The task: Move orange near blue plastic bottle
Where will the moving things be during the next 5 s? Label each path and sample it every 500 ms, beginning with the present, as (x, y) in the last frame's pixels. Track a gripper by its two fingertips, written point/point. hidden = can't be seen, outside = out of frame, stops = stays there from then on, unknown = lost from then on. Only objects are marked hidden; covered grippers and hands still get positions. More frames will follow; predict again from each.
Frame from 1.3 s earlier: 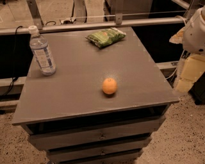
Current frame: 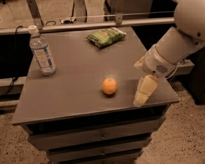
orange: (110, 86) (110, 86) (110, 86) (109, 85) (109, 83) (110, 77) (111, 76) (88, 74) (68, 71) (60, 65) (59, 61)
robot gripper with yellow fingers: (137, 105)/(135, 65) (124, 106)/(124, 68) (115, 104)/(117, 71) (110, 99)/(113, 74) (108, 92)/(110, 78) (109, 87)/(111, 72) (109, 86)/(111, 70) (87, 84)/(90, 69) (67, 81)/(69, 66) (59, 74)/(62, 60) (58, 70)/(61, 57)

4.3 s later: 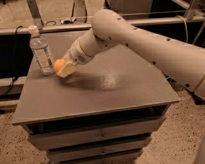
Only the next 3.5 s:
orange: (60, 66) (59, 62) (59, 61) (60, 61) (60, 60) (59, 59) (59, 58) (60, 57)
robot gripper with yellow fingers: (60, 76)/(62, 61) (58, 71)/(61, 58) (58, 70)/(61, 57) (59, 69)/(62, 57) (58, 75)/(66, 49) (61, 75)/(70, 45) (70, 73)/(79, 41) (83, 68)/(89, 36)

